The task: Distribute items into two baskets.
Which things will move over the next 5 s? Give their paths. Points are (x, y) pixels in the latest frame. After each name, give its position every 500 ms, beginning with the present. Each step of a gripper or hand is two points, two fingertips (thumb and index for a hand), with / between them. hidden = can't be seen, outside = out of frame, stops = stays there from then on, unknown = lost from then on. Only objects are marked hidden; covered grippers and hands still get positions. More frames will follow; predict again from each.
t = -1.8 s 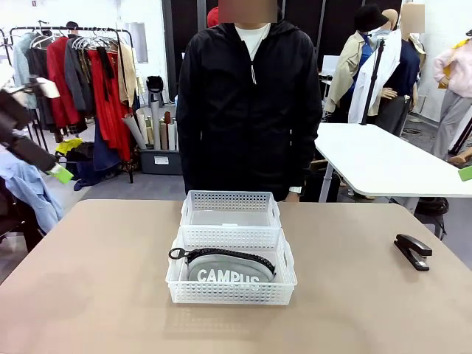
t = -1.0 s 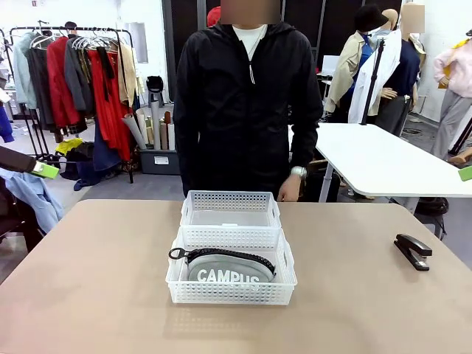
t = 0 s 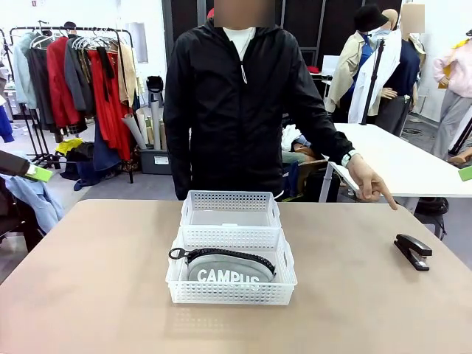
robot's right gripper: outside/(461, 175) outside/(461, 175) outside/(461, 175) outside/(457, 177) (469, 179)/(452, 172) (466, 195)/(446, 187) (457, 204)/(434, 197) (453, 215)/(428, 209) (438, 222)/(411, 217) (434, 228)/(407, 223) (427, 237)/(400, 233)

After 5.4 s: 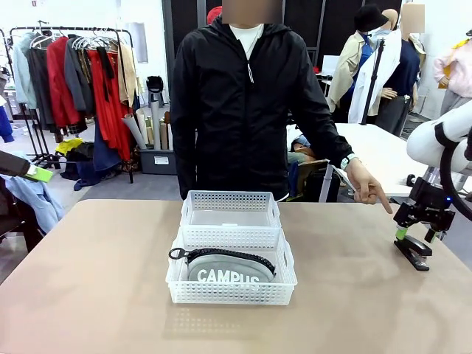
black stapler: (413, 251) (413, 251) (413, 251) (413, 252) (412, 252) (412, 251) (416, 238) (416, 219) (413, 211) (423, 197) (423, 178)
hand on the right: (372, 200)/(391, 213) (371, 201)/(390, 214) (360, 199)/(376, 212) (318, 193)/(325, 205) (291, 203)/(295, 212) (281, 206)/(285, 215) stops
robot's right gripper: (427, 243)/(400, 239) (427, 251)/(400, 247) (429, 256)/(402, 254) (422, 257)/(402, 255) (417, 257)/(407, 257) (417, 257)/(408, 256) (412, 256)/(412, 256) (411, 230)/(411, 230) (406, 222)/(406, 222) (421, 218)/(421, 218) (425, 192)/(425, 192)

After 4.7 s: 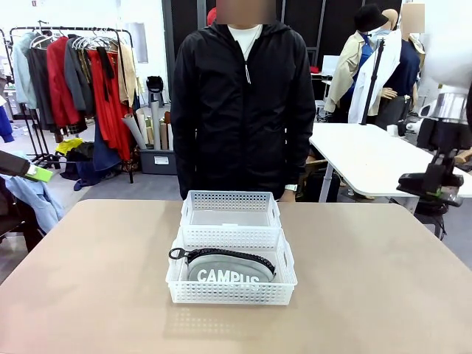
black stapler: (430, 189) (419, 171) (420, 173) (420, 173) (420, 173) (420, 173) (420, 173) (417, 173) (400, 174) (368, 177) (339, 182)
hand on the left: outside outside outside (224, 175)/(216, 182) (238, 153)/(228, 171) (234, 161)/(224, 182) (233, 161)/(224, 183) (234, 161)/(224, 183) (236, 161)/(226, 183) stops
robot's right gripper: (429, 207)/(429, 207) (420, 189)/(420, 189) (421, 189)/(421, 189) (421, 189)/(421, 189) (421, 189)/(421, 189) (421, 189)/(421, 189) (421, 189)/(421, 189) (421, 190)/(421, 190) (398, 188)/(398, 188) (364, 191)/(364, 191) (342, 198)/(342, 198)

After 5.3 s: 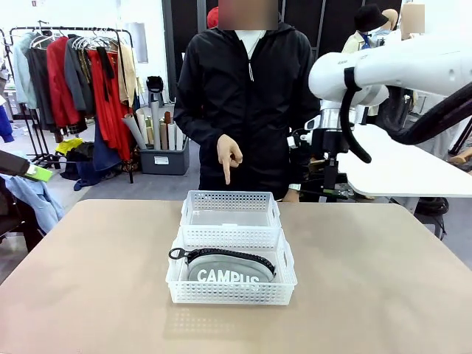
black stapler: (325, 186) (302, 189) (285, 189) (267, 192) (251, 197) (249, 204) (249, 210) (249, 216) (249, 221) (247, 223) (245, 221)
hand on the left: (239, 162)/(228, 184) (237, 164)/(226, 186) (237, 165)/(226, 186) (235, 167)/(223, 188) (233, 167)/(221, 189) (234, 168)/(222, 189) (227, 174)/(218, 193) (211, 190)/(205, 201) outside outside outside
robot's right gripper: (328, 202)/(328, 202) (308, 203)/(308, 203) (288, 200)/(288, 200) (271, 206)/(271, 206) (256, 209)/(256, 209) (253, 218)/(253, 218) (252, 223)/(252, 223) (253, 230)/(253, 230) (254, 231)/(255, 233) (252, 223)/(254, 230) (248, 211)/(251, 220)

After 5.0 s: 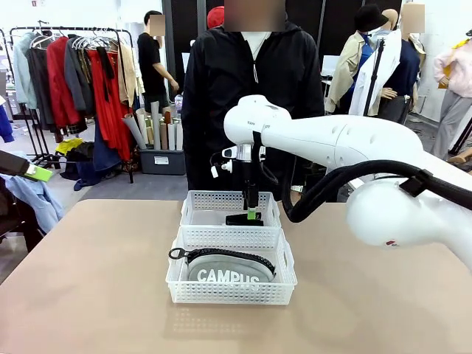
robot's right gripper: (248, 211)/(251, 220) (249, 210)/(251, 219) (249, 211)/(251, 219) (249, 211)/(251, 219) (249, 211)/(251, 219) (249, 186)/(247, 196) (275, 156)/(271, 166) (326, 158)/(316, 169) (393, 175)/(385, 187) (404, 168)/(404, 178) (411, 178)/(414, 188)

